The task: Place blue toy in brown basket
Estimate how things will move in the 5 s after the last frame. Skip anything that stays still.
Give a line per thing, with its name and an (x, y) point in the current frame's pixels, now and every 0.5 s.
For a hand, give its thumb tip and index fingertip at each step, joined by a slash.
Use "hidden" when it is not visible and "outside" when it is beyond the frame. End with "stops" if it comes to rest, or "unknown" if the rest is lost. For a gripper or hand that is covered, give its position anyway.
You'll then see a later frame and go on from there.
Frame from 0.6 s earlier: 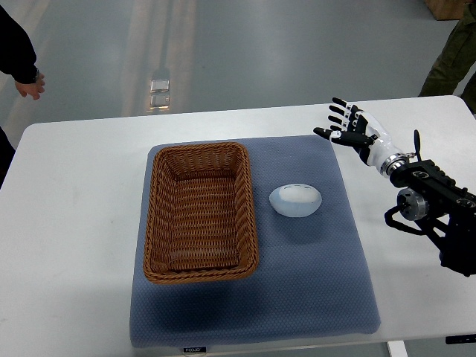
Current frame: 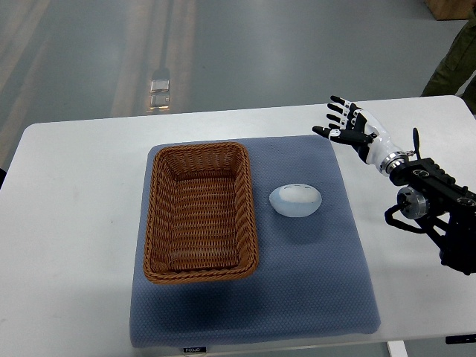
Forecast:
light blue plush toy: (295, 200) (295, 200) (295, 200) (295, 200) (295, 200) (296, 202) (271, 201) (238, 199) (206, 197) (216, 202) (212, 202)
right robot hand: (313, 129)/(331, 97) (315, 136)/(321, 96) (318, 144)/(311, 94) (319, 183)/(288, 135) (307, 213)/(269, 171) (307, 221)/(273, 189) (284, 215)/(248, 183) (254, 208)/(214, 172) (223, 200)/(179, 161) (231, 157)/(199, 106) (296, 129)/(309, 89)

